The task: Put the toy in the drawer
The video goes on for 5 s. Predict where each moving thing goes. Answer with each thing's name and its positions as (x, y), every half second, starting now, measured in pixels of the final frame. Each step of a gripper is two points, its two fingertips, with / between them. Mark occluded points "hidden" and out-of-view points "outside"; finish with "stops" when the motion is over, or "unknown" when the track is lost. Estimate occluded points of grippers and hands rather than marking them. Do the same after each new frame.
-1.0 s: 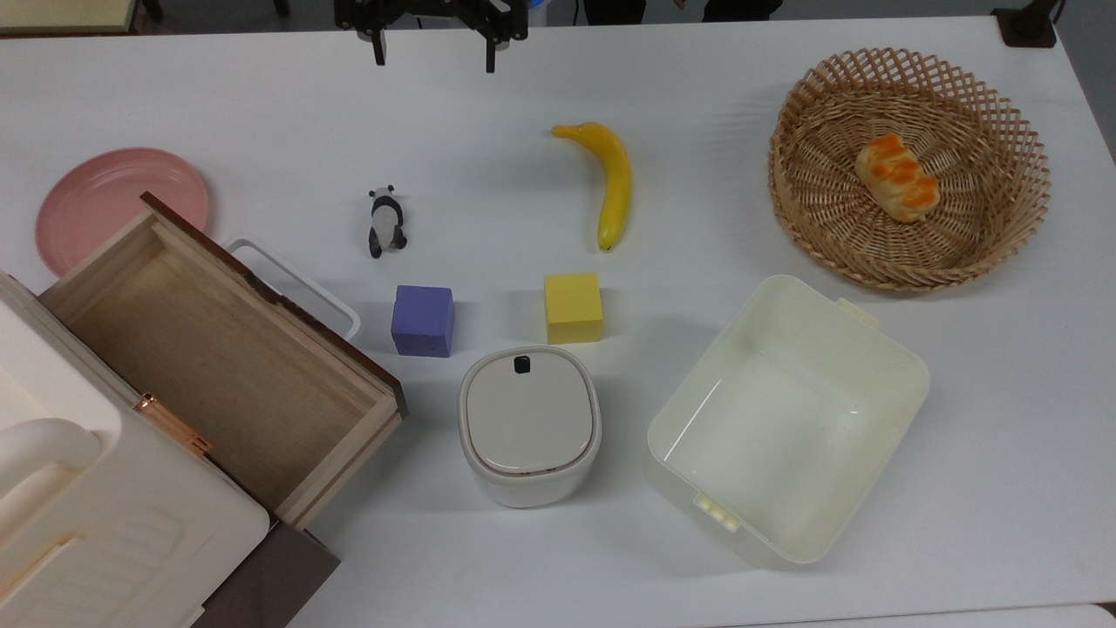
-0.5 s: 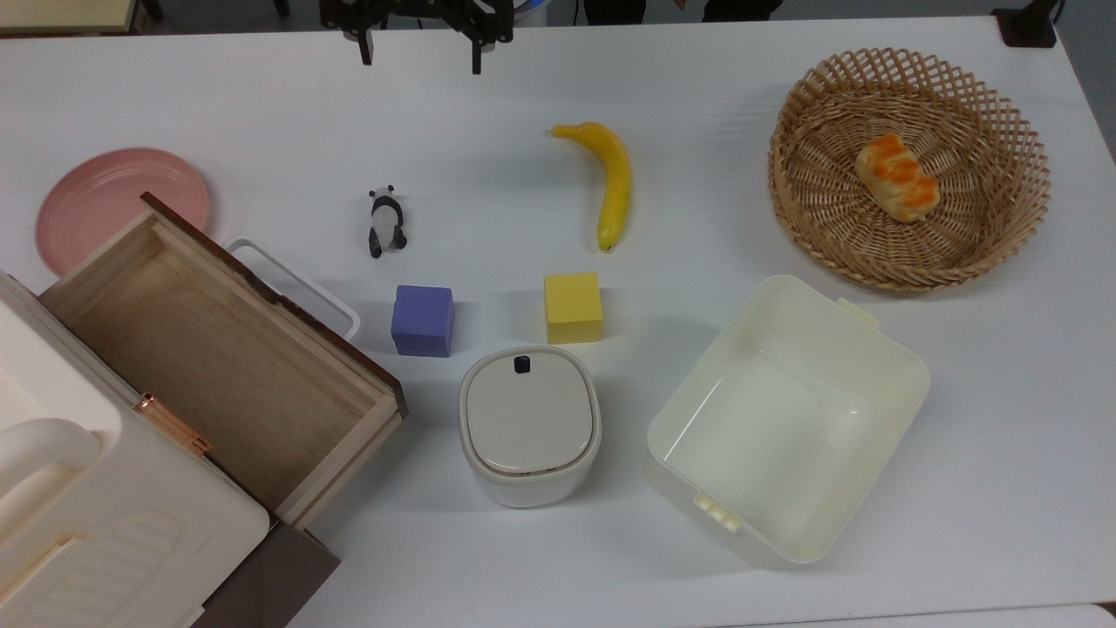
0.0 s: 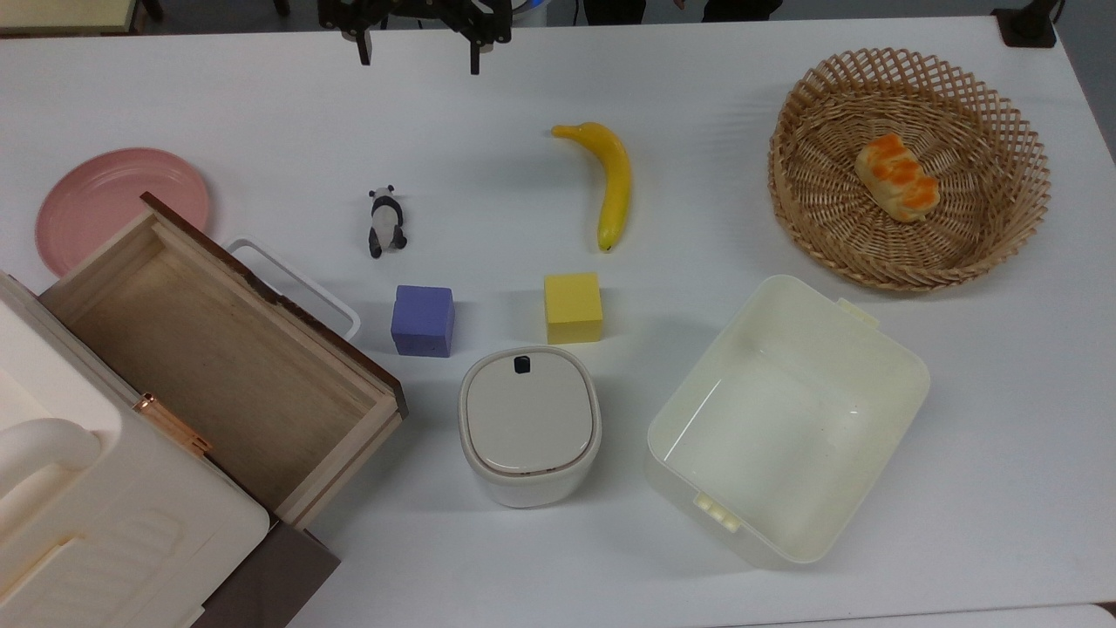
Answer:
black and white toy panda: (385, 222) (385, 222) (385, 222) (385, 222) (385, 222) (385, 222) (385, 222) (385, 222) (382, 222) (368, 213) (342, 193)
gripper: (372, 59)/(470, 68) (370, 59)/(468, 68) (370, 59)/(468, 68) (356, 60)/(453, 71) (367, 86)/(459, 95) (375, 127)/(459, 135) (348, 174)/(424, 179) (334, 201)/(408, 205) (345, 221)/(410, 224) (363, 232)/(396, 234) (328, 212)/(365, 214)

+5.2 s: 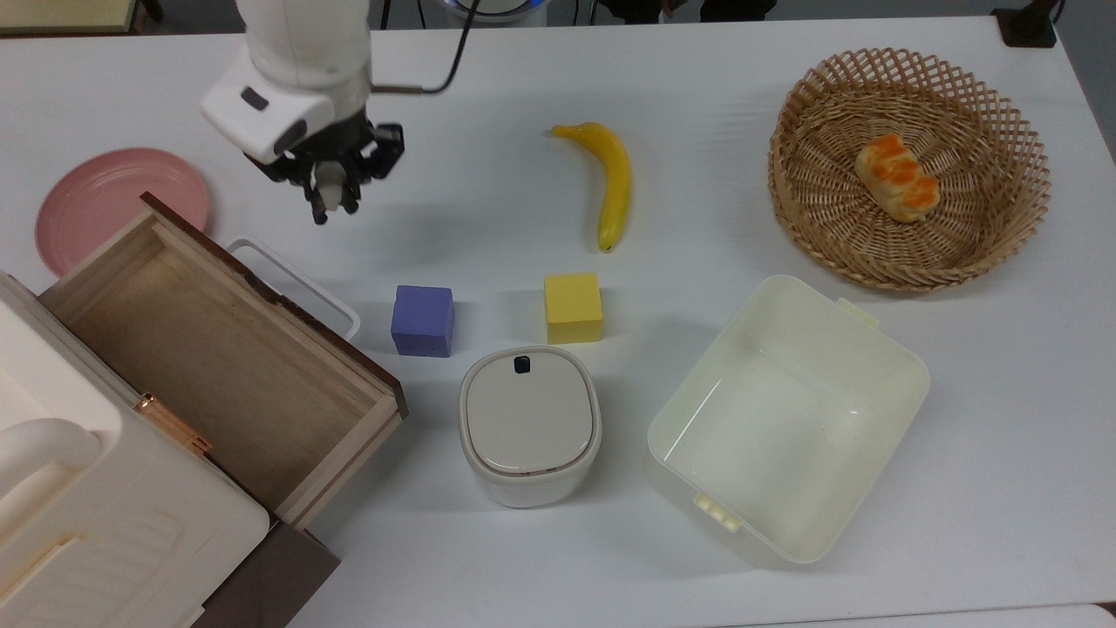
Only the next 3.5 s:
black and white toy panda: (330, 181) (304, 179) (283, 233) (243, 280) (239, 317) (256, 359) stops
gripper: (315, 196)/(355, 195) (283, 196)/(327, 190) (266, 258)/(311, 250) (220, 302)/(264, 290) (182, 316)/(261, 292) (178, 300)/(283, 288) (289, 234)/(391, 237) (393, 120)/(489, 122)

